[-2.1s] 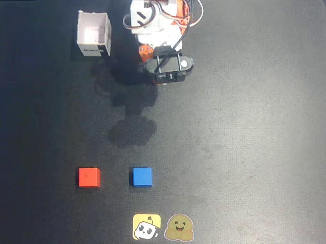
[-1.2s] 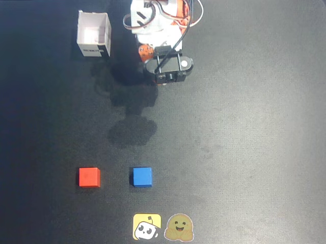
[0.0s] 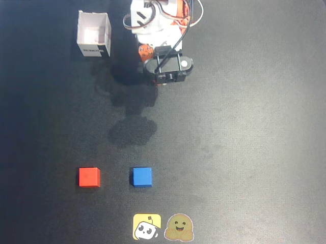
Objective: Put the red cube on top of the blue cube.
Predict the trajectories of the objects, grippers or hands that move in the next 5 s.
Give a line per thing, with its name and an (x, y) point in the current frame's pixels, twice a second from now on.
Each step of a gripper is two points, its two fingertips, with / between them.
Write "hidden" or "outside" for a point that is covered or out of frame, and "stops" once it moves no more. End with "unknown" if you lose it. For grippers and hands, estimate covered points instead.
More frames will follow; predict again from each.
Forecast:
gripper: (161, 83)/(161, 83) (161, 83)/(161, 83) (161, 84)/(161, 84) (145, 104)/(145, 104) (112, 117)/(112, 117) (92, 132)/(92, 132) (85, 151)/(81, 151) (98, 173)/(72, 171) (98, 177)/(72, 174) (101, 179)/(76, 178) (100, 176)/(80, 176)

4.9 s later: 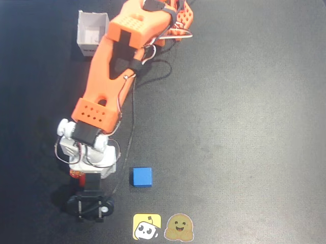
red cube: (90, 177) (90, 177) (92, 172) (95, 167) (117, 168) (133, 174) (138, 173) (143, 172) stops
gripper: (102, 177)/(80, 177) (99, 177)/(86, 177) (101, 173)/(88, 171) (105, 166)/(91, 164) (126, 167)/(112, 166) (142, 173)/(128, 173) (146, 172)/(133, 172) (151, 171)/(137, 171) (151, 171)/(138, 171) (152, 171)/(135, 170) (153, 174)/(128, 173)

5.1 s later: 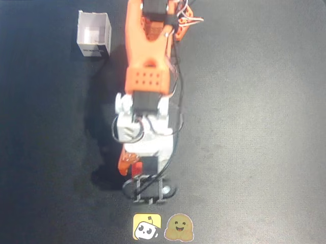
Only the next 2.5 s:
gripper: (153, 174)/(128, 173) (156, 141)/(152, 141) (160, 98)/(160, 98) (162, 96)/(162, 96) (162, 92)/(162, 92) (162, 83)/(162, 83)

